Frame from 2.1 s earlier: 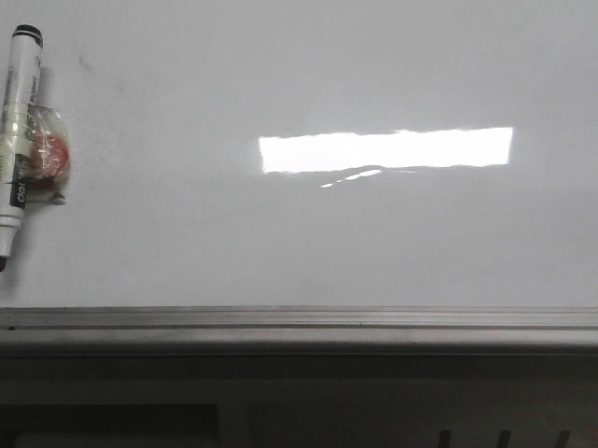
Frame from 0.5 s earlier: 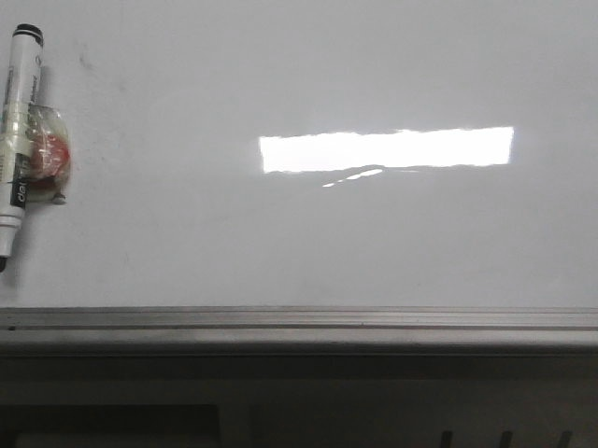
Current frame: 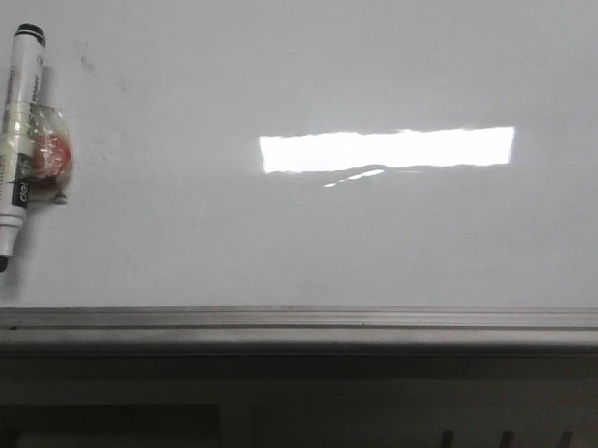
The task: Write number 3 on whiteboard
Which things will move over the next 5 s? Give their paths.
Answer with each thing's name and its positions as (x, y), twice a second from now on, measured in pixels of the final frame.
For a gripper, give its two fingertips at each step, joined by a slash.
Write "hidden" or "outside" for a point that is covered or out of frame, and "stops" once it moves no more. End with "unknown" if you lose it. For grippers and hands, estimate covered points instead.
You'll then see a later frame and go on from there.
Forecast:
white marker with taped red magnet: (22, 148) (22, 148) (22, 148) (22, 148) (22, 148) (34, 141) (58, 127) (100, 104) (147, 136) (173, 166) (170, 160)
left gripper: outside outside outside outside (38, 203)/(0, 187) (37, 198)/(4, 187) (50, 199)/(19, 175) (81, 178)/(54, 137) (114, 217)/(95, 164) (146, 243)/(129, 187) (147, 238)/(129, 182)
right gripper: outside outside outside outside outside outside outside (467, 67)/(488, 17) (234, 119)/(283, 62) (177, 177)/(218, 120) (184, 191)/(201, 141)

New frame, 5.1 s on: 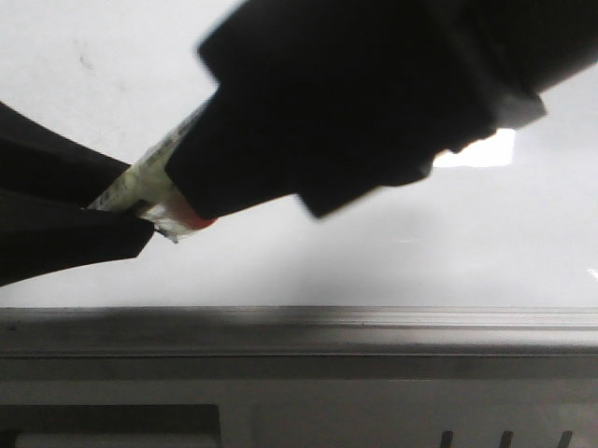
white marker with taped red magnet: (169, 159) (217, 58) (282, 15) (304, 47) (362, 41) (364, 114) (314, 140) (256, 150) (205, 144) (184, 134) (156, 134)
left gripper: (148, 237)/(129, 181) (64, 154)/(48, 94) (12, 82)/(0, 40) (9, 81)/(0, 39) (9, 81)/(0, 39) (9, 81)/(0, 39) (66, 138)/(50, 79) (138, 208)/(112, 128) (181, 232)/(138, 163) (190, 226)/(136, 171) (169, 220)/(109, 158)
right gripper: (185, 194)/(198, 145) outside (327, 15)/(348, 11) (315, 41)/(341, 35) (373, 29)/(400, 28) (374, 104)/(402, 99) (322, 135)/(354, 127) (263, 148)/(299, 139) (210, 140)/(252, 133) (186, 130)/(237, 123) outside

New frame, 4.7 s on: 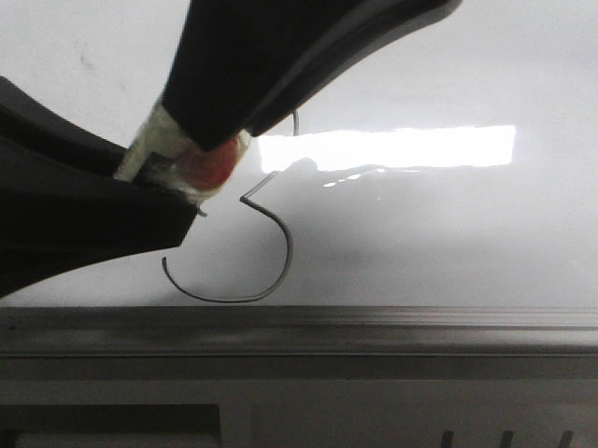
white marker with taped red magnet: (182, 132) (138, 135) (93, 139) (58, 143) (61, 146) (63, 150) stops
left gripper: (190, 224)/(135, 170) (156, 218)/(92, 151) (122, 212)/(49, 132) (94, 207)/(15, 117) outside outside outside outside outside outside outside

